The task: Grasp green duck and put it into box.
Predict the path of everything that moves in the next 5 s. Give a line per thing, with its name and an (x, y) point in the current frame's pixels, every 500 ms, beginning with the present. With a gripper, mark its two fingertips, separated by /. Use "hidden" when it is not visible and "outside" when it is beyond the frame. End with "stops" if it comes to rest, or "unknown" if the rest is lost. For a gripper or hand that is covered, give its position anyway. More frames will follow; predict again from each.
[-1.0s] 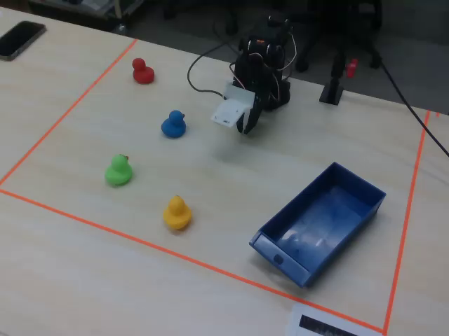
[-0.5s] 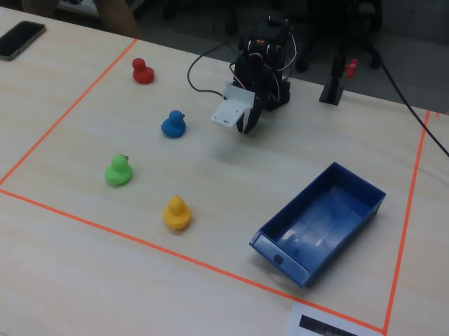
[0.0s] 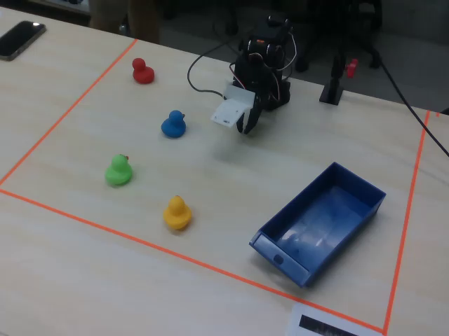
green rubber duck: (119, 171) (119, 171) (119, 171) (119, 171) (119, 171) (119, 171) (119, 171) (119, 171) (119, 171) (142, 162) (248, 140)
gripper: (242, 132)/(243, 132) (242, 132)/(243, 132) (242, 132)/(243, 132) (215, 123)/(223, 128) (113, 54)/(116, 65) (85, 89)/(87, 104) (86, 135)/(90, 152) (99, 156)/(104, 174) (112, 170)/(117, 187) (117, 168)/(117, 170) (254, 145)/(257, 147)

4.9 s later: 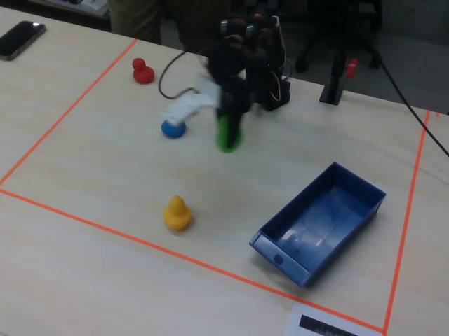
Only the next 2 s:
green rubber duck: (229, 134) (327, 168) (340, 196) stops
gripper: (217, 145)/(219, 147) (336, 173)/(341, 174) (299, 181)/(332, 193) (228, 129)/(228, 129) (241, 137)/(241, 137)

